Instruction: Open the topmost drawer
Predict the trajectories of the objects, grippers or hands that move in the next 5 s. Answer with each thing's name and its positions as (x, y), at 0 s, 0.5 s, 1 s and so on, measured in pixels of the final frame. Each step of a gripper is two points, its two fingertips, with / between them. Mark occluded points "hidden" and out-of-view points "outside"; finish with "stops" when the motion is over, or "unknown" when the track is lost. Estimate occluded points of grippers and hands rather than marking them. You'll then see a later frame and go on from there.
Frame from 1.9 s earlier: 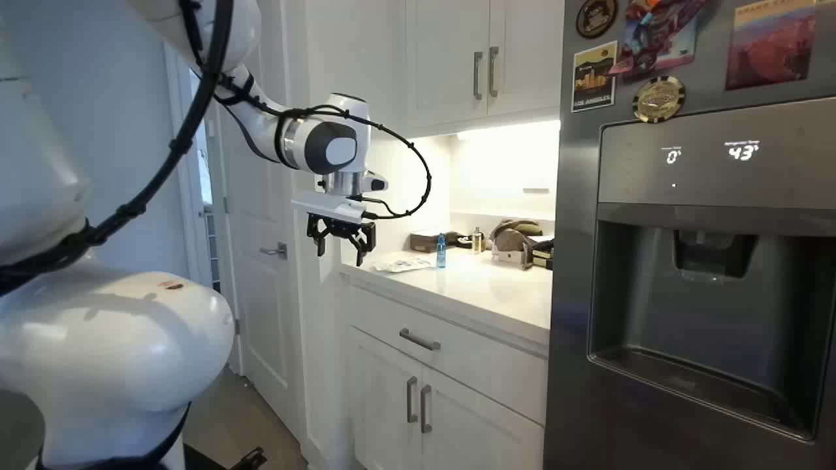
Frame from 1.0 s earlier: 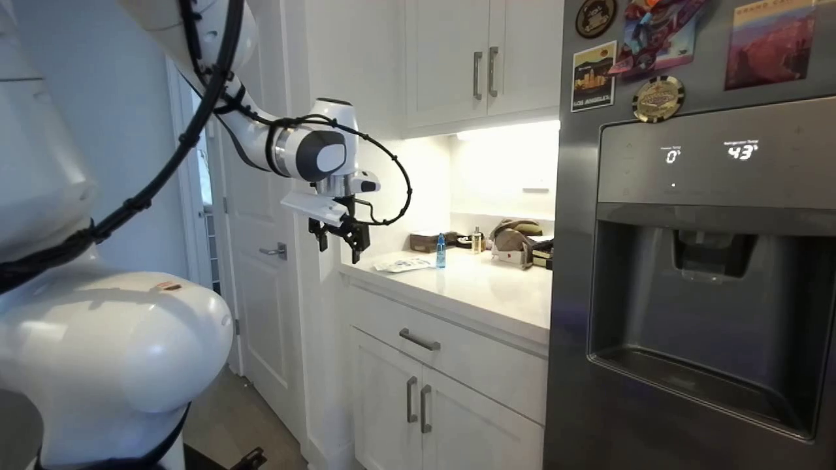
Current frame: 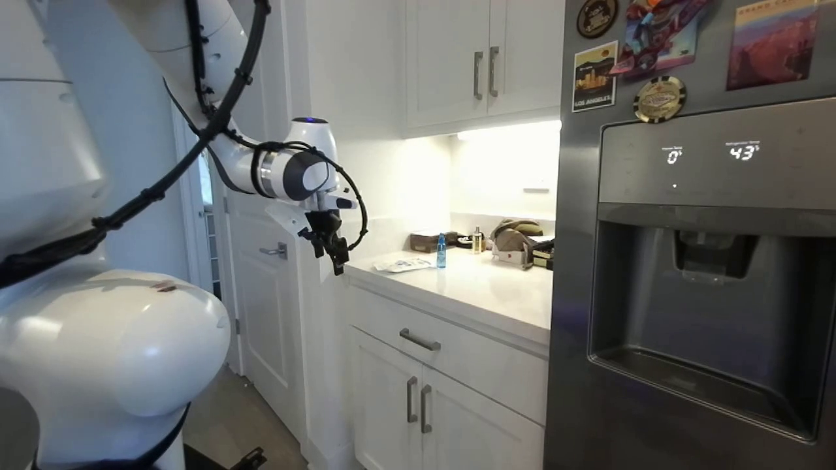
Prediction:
gripper: (340, 273)/(321, 257) (360, 275)/(352, 258) (360, 289)/(365, 268) (347, 300)/(365, 277) (349, 309)/(371, 285) (356, 307)/(378, 284) (352, 321)/(376, 300) (376, 336)/(395, 314) (396, 340)/(412, 318) (401, 349)/(418, 327) (400, 349)/(417, 328)

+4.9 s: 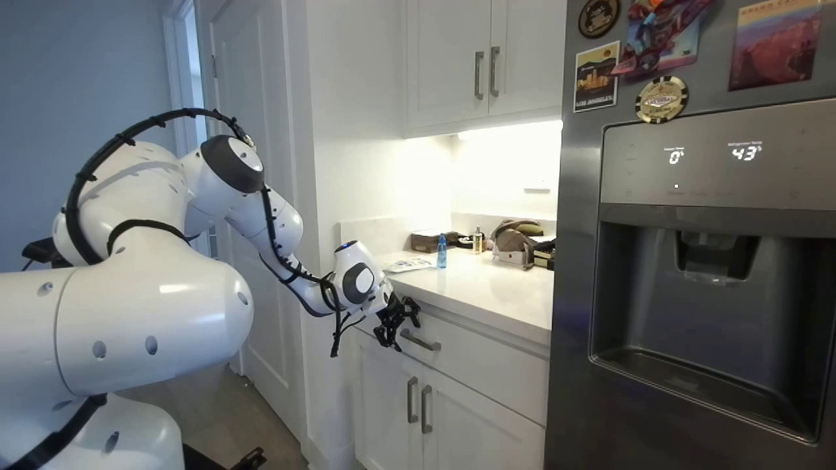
gripper: (400, 349)/(418, 327) (400, 351)/(417, 330) (395, 355)/(413, 335) (381, 374)/(400, 354) (388, 359)/(408, 338) (395, 363)/(414, 341) (399, 360)/(417, 337) (402, 358)/(419, 335) (414, 358)/(424, 345) (421, 349)/(424, 346) (421, 349)/(423, 346)

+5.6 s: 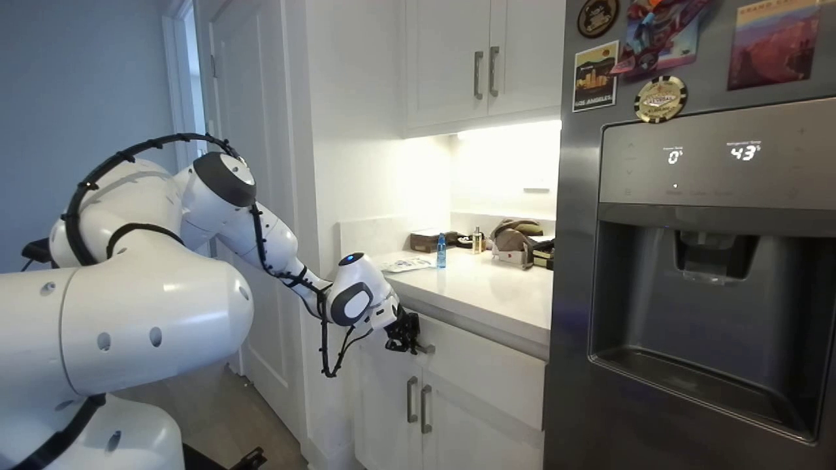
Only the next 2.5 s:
white drawer with metal handle: (444, 354) (440, 364) (436, 372) (432, 377) stops
gripper: (415, 352)/(418, 348) (398, 361)/(401, 357) (373, 374)/(376, 369) (360, 380)/(363, 375) (358, 381)/(362, 376) (352, 384)/(356, 379)

